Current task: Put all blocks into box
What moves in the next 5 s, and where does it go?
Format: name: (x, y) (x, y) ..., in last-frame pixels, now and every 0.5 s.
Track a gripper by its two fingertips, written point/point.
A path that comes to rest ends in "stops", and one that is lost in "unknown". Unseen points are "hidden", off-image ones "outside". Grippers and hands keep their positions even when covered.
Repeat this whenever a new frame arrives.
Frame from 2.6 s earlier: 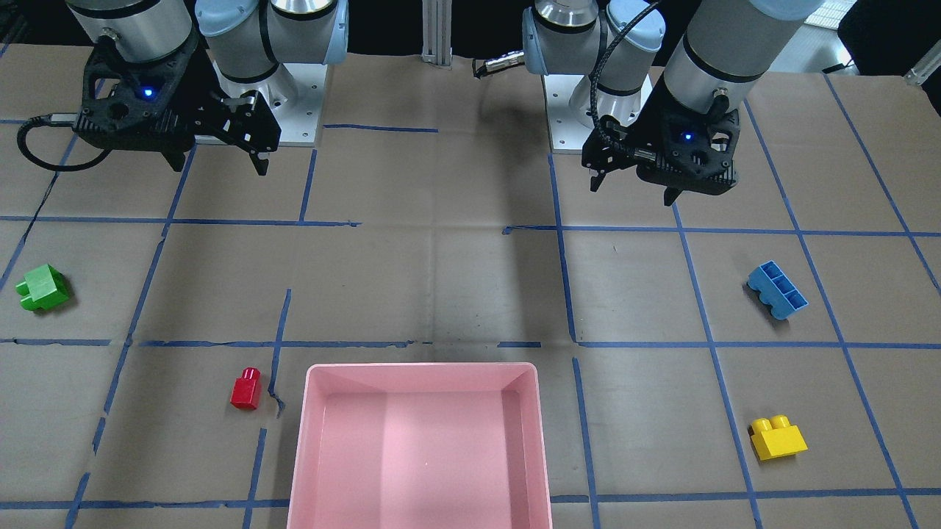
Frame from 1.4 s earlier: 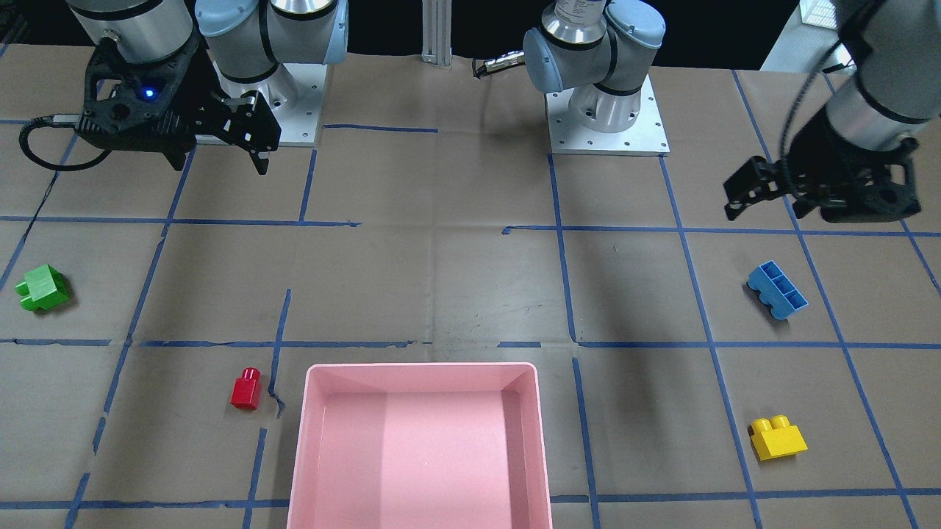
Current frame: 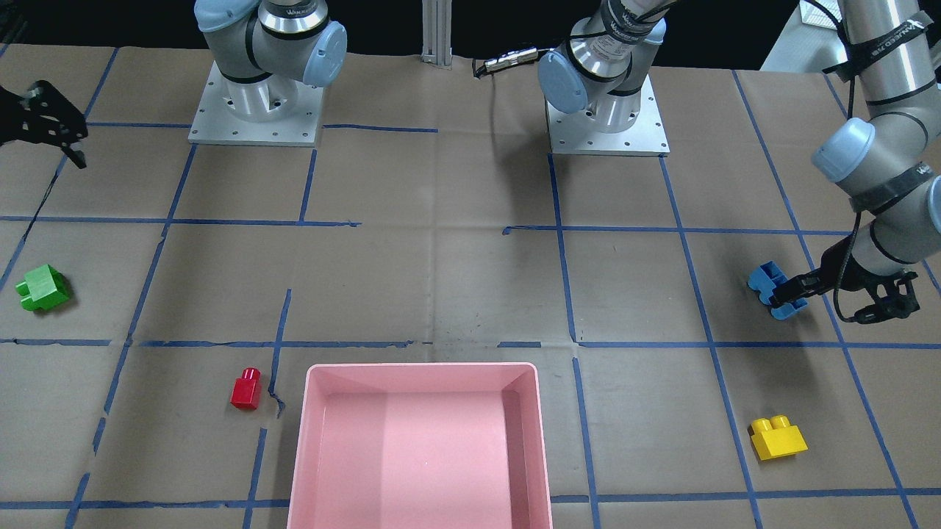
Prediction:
blue block: (776, 289) (780, 289) (760, 305) (682, 359) (604, 413) (544, 430) (487, 441) (437, 451) stops
green block: (43, 288) (43, 288) (43, 288) (43, 288) (43, 288) (43, 288) (43, 288) (41, 287) (26, 283) (12, 278) (7, 277)
robot's left gripper: (812, 291)/(772, 303) (795, 298)/(769, 304) (800, 306)/(784, 310) (775, 367)/(751, 365) (628, 412)/(601, 404) (507, 451)/(479, 442) (528, 454)/(461, 431) (685, 420)/(614, 410) (798, 394)/(735, 374) (821, 425)/(767, 385) (801, 450)/(764, 398)
robot's right gripper: (84, 164)/(0, 187) (6, 162)/outside outside (12, 249)/outside (48, 264)/outside (56, 270)/(6, 306) (64, 269)/(16, 304) (67, 268)/(21, 303) (63, 275)/(32, 299) (42, 274)/(8, 297) (21, 266)/outside

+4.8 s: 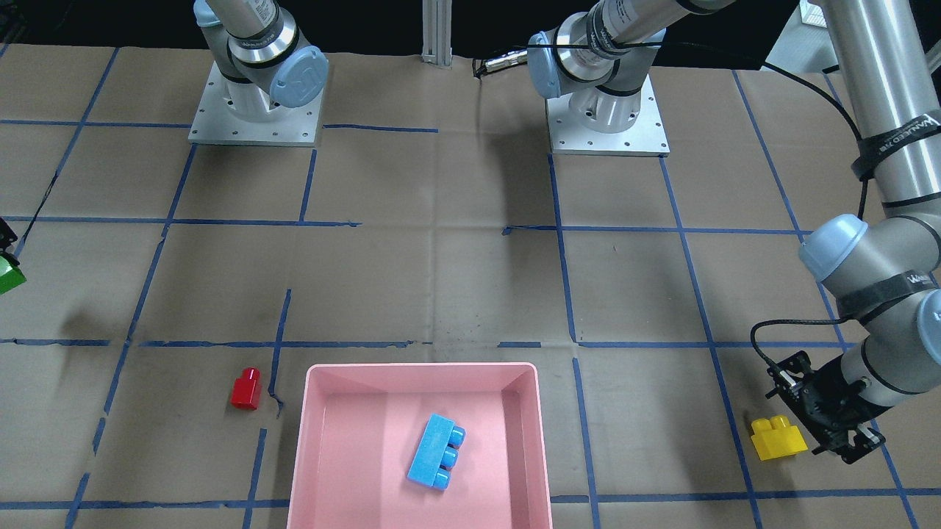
green block: (3, 275) (13, 281) (226, 336) (342, 373) (375, 390) (400, 406) stops
yellow block: (778, 438) (778, 438) (778, 438) (778, 438) (782, 430) (786, 420) (696, 422) (598, 425) (570, 427) (542, 429) (515, 431)
robot's left gripper: (811, 447)/(769, 396) (789, 449)/(756, 397) (796, 459)/(764, 406) (793, 463)/(761, 410) (787, 450)/(766, 417) (797, 437)/(772, 404) (756, 423)/(726, 389) (614, 438)/(591, 397) (512, 432)/(486, 398) (496, 437)/(461, 397) (538, 383)/(488, 333)
robot's right gripper: (17, 264)/outside (65, 284)/(17, 310) (249, 321)/(202, 343) (387, 370)/(346, 389) (404, 395)/(350, 420) (351, 396)/(284, 426) (211, 383)/(141, 413) (223, 362)/(162, 375) (270, 372)/(213, 379) (278, 383)/(223, 390) (265, 388)/(232, 393)

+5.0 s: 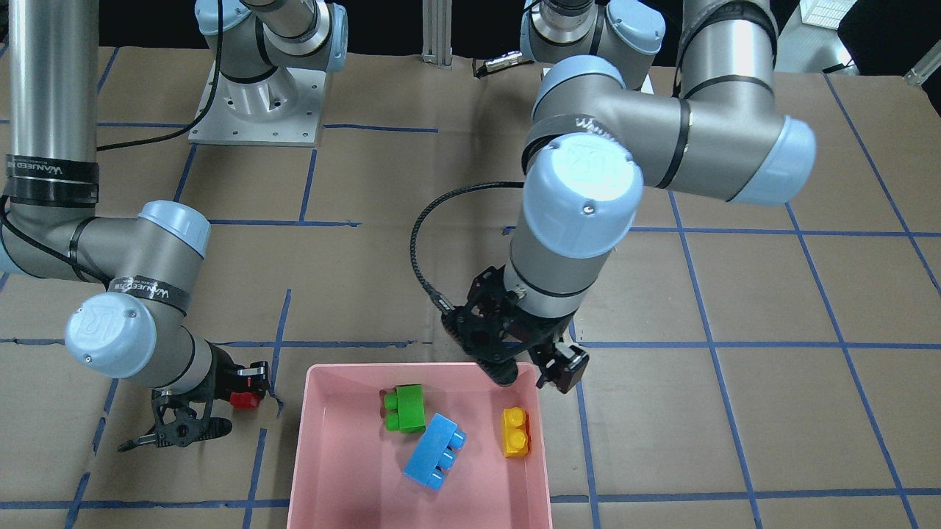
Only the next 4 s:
red block: (246, 388) (240, 384) (235, 381) (312, 388) (377, 411) (386, 440) (391, 454) stops
robot's left gripper: (536, 385)/(487, 334) (611, 311)/(553, 265) (662, 243)/(597, 216) (666, 212)/(598, 208) (666, 204)/(599, 205) stops
robot's right gripper: (266, 388)/(232, 393) (238, 391)/(216, 395) (224, 377)/(197, 382) (333, 373)/(308, 375) (414, 417)/(390, 418) (424, 429)/(366, 430) (341, 352)/(270, 349) (268, 239)/(194, 236) (266, 177)/(194, 173)

